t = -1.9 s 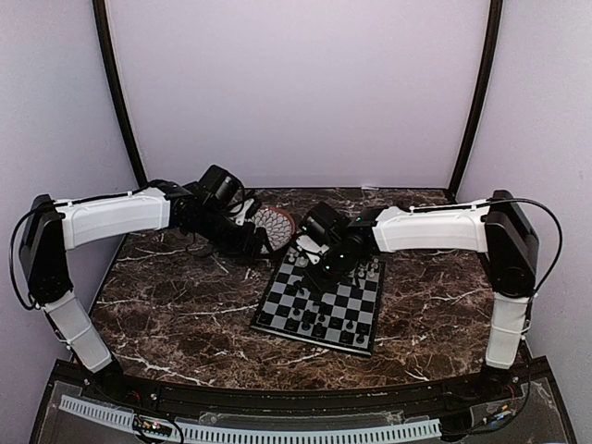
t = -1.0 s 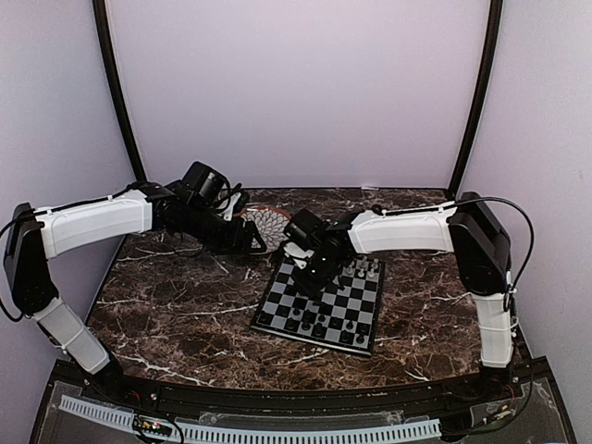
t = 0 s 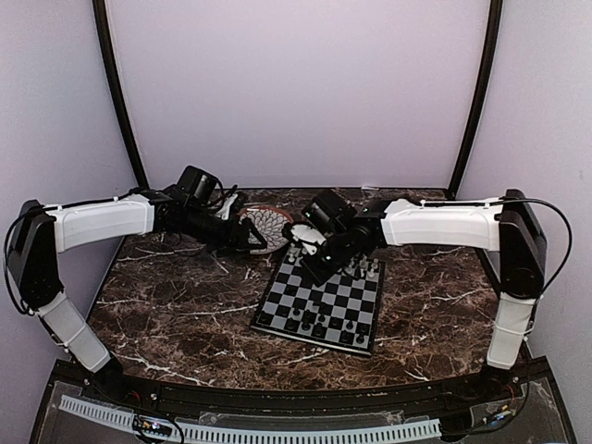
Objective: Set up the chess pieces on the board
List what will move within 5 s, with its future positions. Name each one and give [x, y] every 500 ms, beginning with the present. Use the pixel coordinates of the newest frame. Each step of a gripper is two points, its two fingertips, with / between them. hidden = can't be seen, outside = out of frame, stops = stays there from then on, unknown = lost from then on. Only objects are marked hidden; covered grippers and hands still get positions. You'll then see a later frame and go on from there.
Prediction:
black chess bishop: [316, 284] [310, 279] [304, 274] [299, 270] [298, 263] [299, 217] [301, 205] [305, 207] [306, 209] [310, 213] [320, 222]
robot's left gripper: [250, 252]/[267, 246] [275, 262]/[284, 253] [281, 262]/[288, 253] [285, 265]/[290, 258] [289, 257]/[291, 252] [295, 212]/[296, 208] [294, 203]/[294, 200] [299, 207]/[300, 204] [299, 210]/[300, 207] [297, 214]/[299, 206] [262, 208]/[272, 203]
robot's right gripper: [304, 277]/[305, 276] [295, 271]/[296, 270] [292, 269]/[293, 268] [292, 268]/[293, 267] [293, 263]/[300, 258] [323, 208]/[332, 212] [309, 206]/[312, 215] [306, 204]/[307, 211] [306, 210]/[307, 214] [306, 210]/[306, 212] [321, 218]/[322, 219]

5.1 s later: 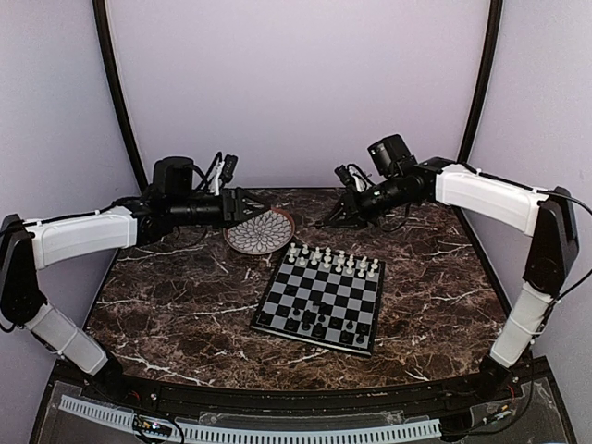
black chess bishop: [321, 224] [312, 268] [289, 296] [277, 301] [306, 317] [328, 322] [330, 328] stops
robot's left gripper: [259, 211]/[270, 206] [245, 225]/[260, 222] [237, 229]/[253, 226] [231, 241]/[246, 239] [231, 246]/[246, 245] [234, 247]/[250, 245] [235, 245]/[250, 243] [235, 245]/[250, 243] [235, 245]/[250, 243] [235, 245]/[250, 243] [237, 249]/[252, 247]
robot's right gripper: [325, 223]/[326, 224] [315, 266]/[317, 265] [292, 295]/[294, 293] [277, 300]/[279, 299] [309, 310]/[311, 309] [329, 321]/[332, 320] [332, 325]/[334, 323] [336, 328]/[338, 326] [337, 331]/[339, 329] [335, 331]/[338, 328] [331, 331]/[337, 325]

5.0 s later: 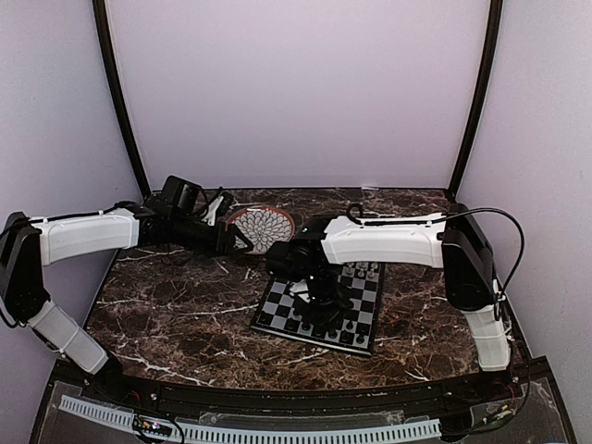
black chess pawn: [290, 290] [290, 290] [290, 290] [290, 290] [290, 290] [290, 290] [292, 284] [297, 271] [306, 253] [305, 247] [306, 241]
robot's left gripper: [237, 249]/[252, 247] [242, 248]/[255, 250] [275, 250]/[284, 261] [283, 273]/[290, 286] [288, 278]/[293, 289] [288, 285]/[293, 295] [288, 286]/[291, 291] [293, 263]/[296, 267] [305, 246]/[308, 250] [306, 244]/[309, 247] [303, 238]/[306, 242]
robot's right gripper: [332, 331]/[337, 326] [326, 309]/[334, 302] [345, 276]/[353, 272] [353, 275]/[361, 271] [356, 281]/[364, 277] [356, 280]/[364, 276] [355, 277]/[362, 274] [349, 245]/[356, 244] [311, 235]/[320, 238] [302, 230]/[309, 235] [308, 239]/[314, 245]

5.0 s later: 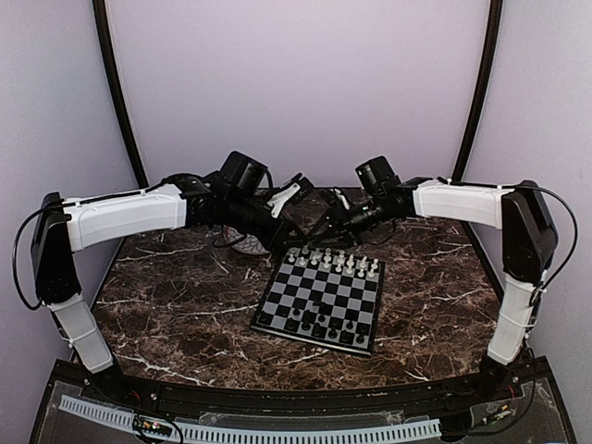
black chess pawn: [306, 241] [308, 238] [309, 235] [310, 232] [310, 229] [306, 229] [309, 227] [312, 227] [311, 223] [288, 235] [268, 293]
robot's left gripper: [303, 238]/[306, 242] [304, 233]/[308, 237] [306, 231]/[309, 235] [306, 228]/[309, 232] [307, 224]/[311, 228] [301, 227]/[304, 231] [305, 224]/[309, 229] [308, 225]/[312, 229] [305, 220]/[314, 230] [226, 186]/[245, 193] [204, 197]/[226, 202]
robot's right gripper: [308, 239]/[314, 245] [314, 235]/[319, 241] [314, 214]/[316, 215] [311, 216]/[313, 217] [312, 229]/[312, 239] [326, 205]/[327, 217] [313, 220]/[313, 232] [311, 223]/[312, 229] [311, 222]/[311, 223] [293, 223]/[294, 224] [269, 293]/[270, 292]

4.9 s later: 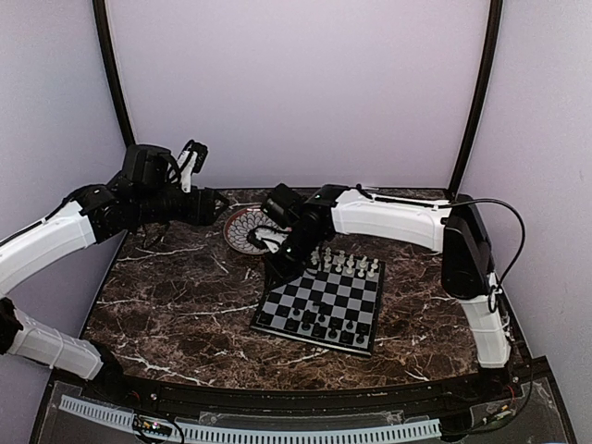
black chess pawn: [267, 291] [269, 299] [269, 307] stops
black chess bishop: [315, 305] [315, 305] [315, 305] [315, 305] [315, 305] [315, 305] [315, 305] [315, 305] [315, 305] [315, 304] [321, 282]
robot's left gripper: [206, 198]/[228, 203] [202, 200]/[225, 204] [201, 202]/[223, 206] [199, 203]/[222, 207] [199, 204]/[222, 208] [226, 216]/[242, 225] [293, 256]/[302, 273] [311, 277]/[316, 293] [313, 292]/[317, 308] [318, 300]/[320, 307] [316, 273]/[318, 278]
robot's right gripper: [269, 287]/[270, 286] [274, 297]/[275, 296] [271, 304]/[272, 303] [269, 305]/[272, 303] [266, 308]/[272, 303] [293, 284]/[300, 279] [372, 271]/[380, 269] [378, 268]/[387, 267] [378, 270]/[386, 268] [378, 272]/[386, 271] [361, 263]/[370, 265]

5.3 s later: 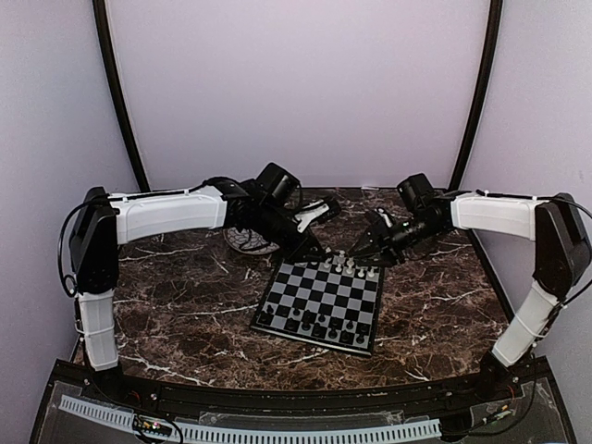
black chess bishop: [327, 256] [334, 253] [332, 252] [330, 252] [303, 256] [282, 293] [274, 318] stops
robot's left gripper: [322, 255]/[325, 259] [328, 251]/[331, 256] [330, 251]/[333, 255] [324, 248]/[332, 258] [256, 215]/[273, 222] [224, 224]/[243, 227] [214, 227]/[233, 228] [213, 228]/[232, 229] [212, 229]/[232, 230] [212, 230]/[232, 231] [214, 227]/[236, 228]
robot's right gripper: [350, 255]/[358, 263] [336, 248]/[340, 259] [333, 247]/[335, 252] [334, 247]/[335, 248] [310, 244]/[310, 244] [274, 296]/[275, 295] [276, 314]/[277, 313] [278, 317]/[279, 316] [280, 322]/[281, 321] [276, 323]/[282, 315] [308, 254]/[316, 249]

